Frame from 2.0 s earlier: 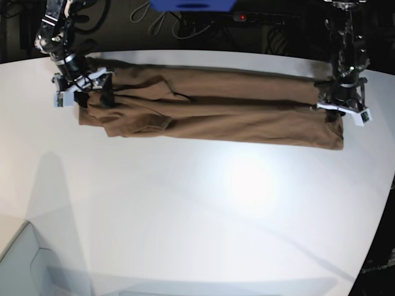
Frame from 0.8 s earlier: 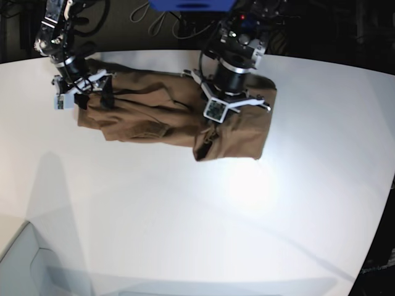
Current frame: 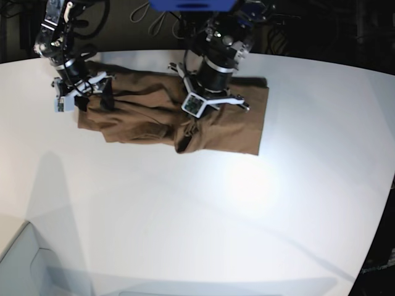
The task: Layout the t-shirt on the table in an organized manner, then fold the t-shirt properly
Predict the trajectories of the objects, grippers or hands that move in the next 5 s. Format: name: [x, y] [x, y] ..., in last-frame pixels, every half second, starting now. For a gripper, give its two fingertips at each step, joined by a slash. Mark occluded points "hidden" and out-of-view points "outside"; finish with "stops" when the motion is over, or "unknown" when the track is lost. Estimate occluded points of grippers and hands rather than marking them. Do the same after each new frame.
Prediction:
brown t-shirt: [176, 112] [176, 112] [176, 112] [176, 112] [175, 115] [185, 117] [203, 117] [211, 116] [213, 112] [221, 112] [231, 112]
robot's left gripper: [194, 119]/[190, 117] [224, 150]/[202, 140] [260, 139]/[240, 133] [260, 136]/[241, 130] [259, 131]/[240, 125] [259, 128]/[240, 122] [259, 128]/[240, 122] [260, 126]/[241, 120] [286, 128]/[267, 125] [282, 114]/[282, 114] [278, 114]/[278, 114]
robot's right gripper: [110, 107]/[90, 108] [103, 121]/[81, 122] [98, 115]/[78, 113] [101, 106]/[80, 105] [103, 110]/[100, 110] [117, 129]/[112, 130] [180, 131]/[175, 134] [215, 127]/[211, 130] [215, 126]/[211, 129] [225, 125]/[221, 128] [260, 114]/[257, 118]

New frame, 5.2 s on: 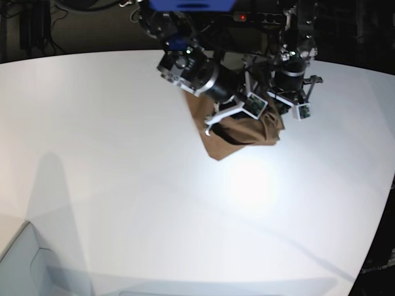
robot's left gripper: [278, 114]/[278, 114] [283, 113]/[283, 113] [284, 110]/[284, 110] [303, 108]/[303, 108] [317, 109]/[317, 109] [341, 111]/[341, 111] [333, 106]/[333, 106] [317, 102]/[305, 110] [298, 113]/[279, 124] [274, 126]/[267, 129] [276, 144]/[275, 144]
robot's right gripper: [266, 111]/[264, 115] [262, 107]/[259, 111] [267, 103]/[258, 118] [279, 103]/[269, 120] [259, 110]/[248, 124] [279, 89]/[271, 104] [267, 124]/[256, 139] [259, 125]/[247, 140] [253, 120]/[242, 135] [241, 123]/[229, 137] [235, 126]/[223, 140]

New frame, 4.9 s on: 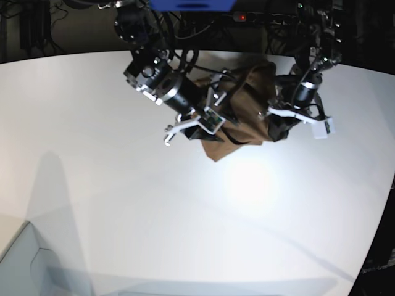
brown t-shirt: [238, 110] [251, 111] [255, 108] [255, 107] [253, 111] [250, 115] [238, 128] [213, 139] [195, 139] [190, 127] [185, 121]
robot's left gripper: [274, 141]/[273, 141] [296, 148]/[295, 148] [293, 125]/[293, 126] [297, 114]/[278, 127] [302, 101]/[283, 115] [278, 97]/[261, 112] [265, 114]/[259, 120] [241, 132]/[237, 134] [225, 154]/[221, 151] [203, 143]/[203, 138] [195, 146]/[195, 141]
robot's right gripper: [238, 125]/[225, 139] [230, 129]/[217, 143] [231, 127]/[218, 141] [231, 120]/[219, 133] [232, 120]/[219, 133] [232, 120]/[219, 134] [230, 126]/[217, 140] [203, 140]/[189, 152] [162, 146]/[146, 156] [151, 142]/[135, 150] [134, 139]/[118, 145]

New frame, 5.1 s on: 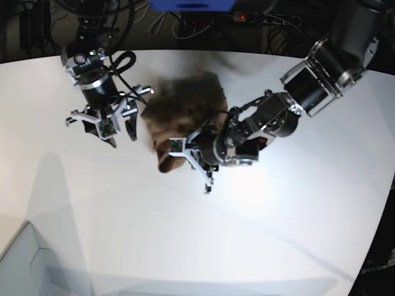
brown t-shirt: [184, 120] [183, 125] [181, 129] [183, 134] [183, 134] [185, 132] [185, 132] [185, 131] [183, 131] stops
robot's left gripper: [192, 145]/[192, 140] [175, 152]/[179, 134] [185, 182]/[186, 161] [199, 196]/[195, 175] [297, 182]/[282, 167] [322, 160]/[306, 146] [319, 149]/[304, 136] [316, 143]/[300, 130] [314, 134]/[298, 120] [313, 107]/[293, 96] [340, 73]/[320, 67]
robot's right gripper: [134, 139]/[118, 145] [132, 129]/[115, 135] [132, 129]/[116, 134] [157, 130]/[141, 137] [197, 125]/[182, 135] [216, 94]/[202, 103] [200, 123]/[183, 133] [166, 123]/[157, 127] [149, 134]/[136, 139] [125, 115]/[106, 118] [136, 105]/[117, 107]

